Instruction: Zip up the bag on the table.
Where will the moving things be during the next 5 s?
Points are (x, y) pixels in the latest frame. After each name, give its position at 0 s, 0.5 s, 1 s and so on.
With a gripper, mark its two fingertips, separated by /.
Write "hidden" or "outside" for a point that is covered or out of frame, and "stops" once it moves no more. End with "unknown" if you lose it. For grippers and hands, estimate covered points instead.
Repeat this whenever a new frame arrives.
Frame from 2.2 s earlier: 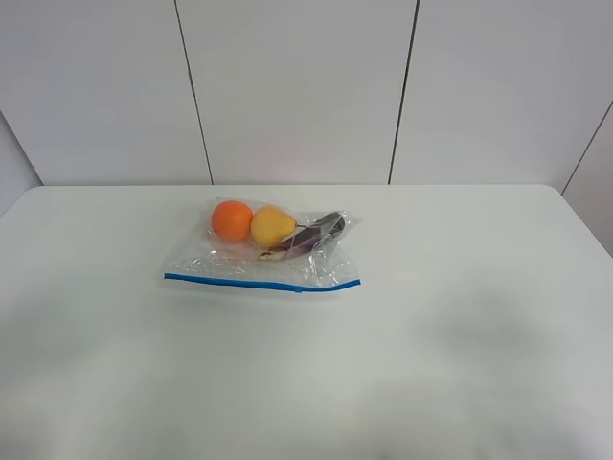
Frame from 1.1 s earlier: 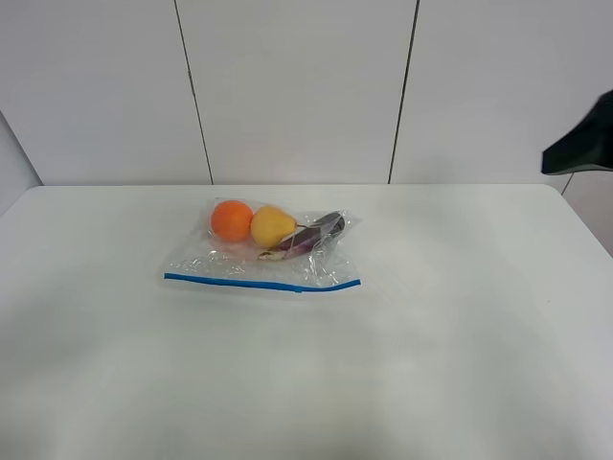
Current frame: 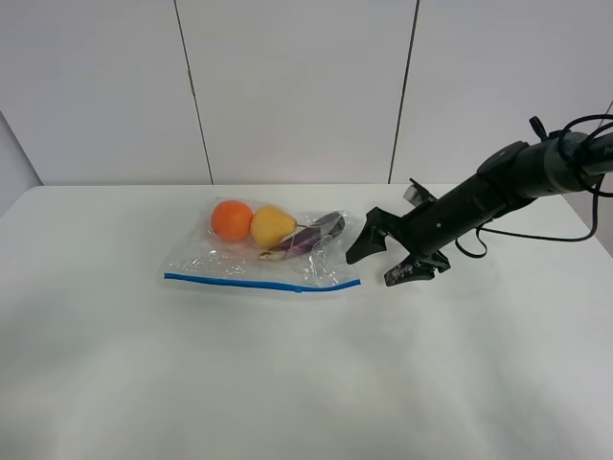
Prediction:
clear zip bag with blue zipper containing produce: (266, 247) (266, 247) (266, 248) (266, 249) (265, 248) (263, 244) (259, 213) stops
right gripper: (348, 263)/(386, 284) (326, 273)/(358, 288) (324, 282)/(342, 290) (330, 284)/(335, 289) (331, 285)/(336, 289) (330, 280)/(335, 283) (312, 225)/(316, 230) (313, 226)/(317, 231) stops

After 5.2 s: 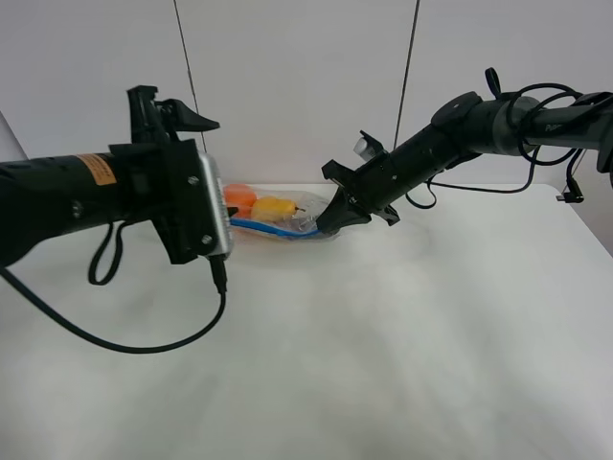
left gripper: (219, 126)/(238, 210) (277, 180)/(285, 246) (278, 189)/(286, 244) (280, 198)/(286, 241) (282, 207)/(287, 237) (289, 215)/(292, 228) (273, 206)/(275, 212) (226, 180)/(228, 186) (169, 171)/(172, 179) (160, 169)/(164, 178) (121, 153)/(160, 193)
right gripper: (317, 228)/(321, 233) (317, 227)/(321, 232) (317, 227)/(321, 232) (317, 227)/(321, 232) (317, 227)/(321, 232) (317, 227)/(321, 232) (313, 222)/(317, 227) (308, 218)/(312, 222) (309, 219)/(313, 224) (309, 220)/(313, 225) (315, 226)/(319, 231)

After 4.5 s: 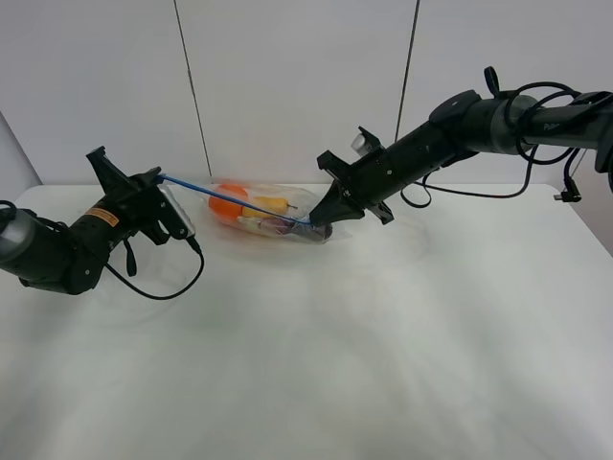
clear zip bag with blue zipper containing produce: (258, 209) (257, 211) (256, 213) (256, 213) (255, 213) (255, 214) (254, 215) (254, 216) (254, 219) (254, 234) (255, 248)
left gripper: (160, 169)/(164, 178) (119, 152)/(160, 193) (88, 190)/(131, 201) (85, 207)/(138, 208) (90, 199)/(145, 194) (65, 206)/(131, 204) (1, 265)/(63, 266) (0, 398)/(0, 398) outside outside outside
right gripper: (309, 220)/(313, 225) (315, 226)/(319, 231) (316, 227)/(320, 232) (316, 227)/(320, 232) (316, 227)/(320, 232) (316, 228)/(320, 233) (316, 229)/(320, 234) (316, 230)/(320, 235) (329, 226)/(338, 231) (382, 212)/(414, 215) (436, 197)/(490, 199)

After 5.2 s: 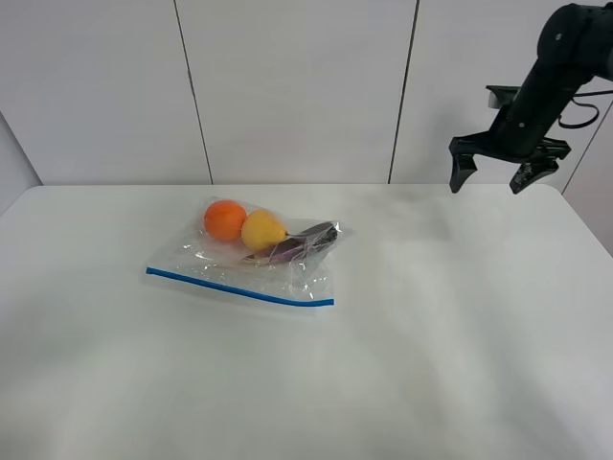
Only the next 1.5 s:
right gripper: (453, 193)/(514, 194) (494, 255)/(547, 264) (535, 317)/(579, 334) (576, 379)/(611, 404)

